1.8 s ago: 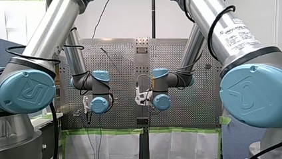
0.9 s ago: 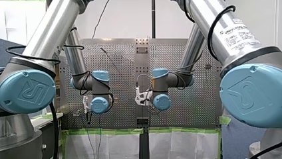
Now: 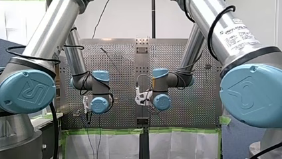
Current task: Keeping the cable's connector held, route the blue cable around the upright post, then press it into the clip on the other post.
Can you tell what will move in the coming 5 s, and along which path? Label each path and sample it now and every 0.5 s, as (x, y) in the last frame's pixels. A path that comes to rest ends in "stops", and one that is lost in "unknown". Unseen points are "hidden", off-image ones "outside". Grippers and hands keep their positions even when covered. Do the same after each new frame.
robot's left gripper: (111, 97) (111, 97) (111, 97) (111, 97) (111, 97) (111, 97) (111, 97) (111, 98) (110, 103) (113, 100) (109, 90)
robot's right gripper: (151, 94) (151, 94) (151, 94) (151, 94) (151, 94) (151, 94) (152, 101) (152, 103) (152, 103) (153, 103) (146, 89)

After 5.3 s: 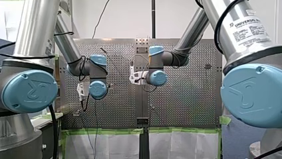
blue cable: (97, 116) (92, 107) (89, 99) (89, 92) (89, 86) (86, 83) (81, 86) (80, 91) (81, 94) (84, 95) (88, 97)
robot's left gripper: (104, 85) (98, 73) (97, 55) (98, 43) (97, 39) (93, 36) (90, 41) (94, 48) (93, 54) (97, 56) (98, 59)
robot's right gripper: (143, 76) (138, 64) (136, 56) (135, 46) (134, 35) (135, 27) (135, 33) (136, 39) (135, 46) (134, 54) (134, 61)

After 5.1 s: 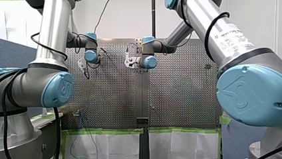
blue cable: (88, 98) (93, 97) (97, 97) (102, 97) (106, 99) (108, 100) (110, 101) (110, 101) (109, 98) (108, 96) (108, 96)
robot's left gripper: (98, 59) (101, 65) (101, 66) (101, 66) (101, 66) (101, 66) (101, 66) (101, 66) (99, 65) stops
robot's right gripper: (134, 62) (135, 76) (136, 88) (140, 103) (143, 120) (149, 134) (156, 142) (162, 139) (165, 126) (167, 121) (172, 122)

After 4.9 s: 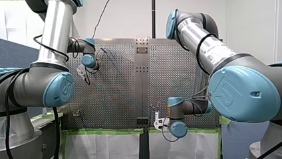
robot's left gripper: (97, 66) (97, 67) (96, 69) (98, 70) (98, 67) (97, 64) (98, 60) (99, 56) (99, 55) (97, 56) (92, 46)
robot's right gripper: (170, 121) (171, 120) (167, 119) stops

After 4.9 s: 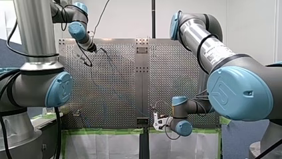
robot's left gripper: (94, 49) (90, 39) (102, 34) (104, 39) (103, 42) (102, 42) (98, 43) (96, 43) (99, 42) (108, 42) (117, 51)

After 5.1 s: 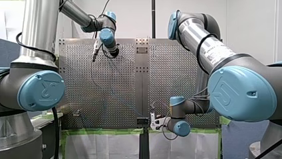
robot's left gripper: (117, 53) (114, 59) (116, 63) (116, 68) (113, 70) (112, 77) (111, 82) (111, 83) (113, 92) (119, 99) (126, 107)

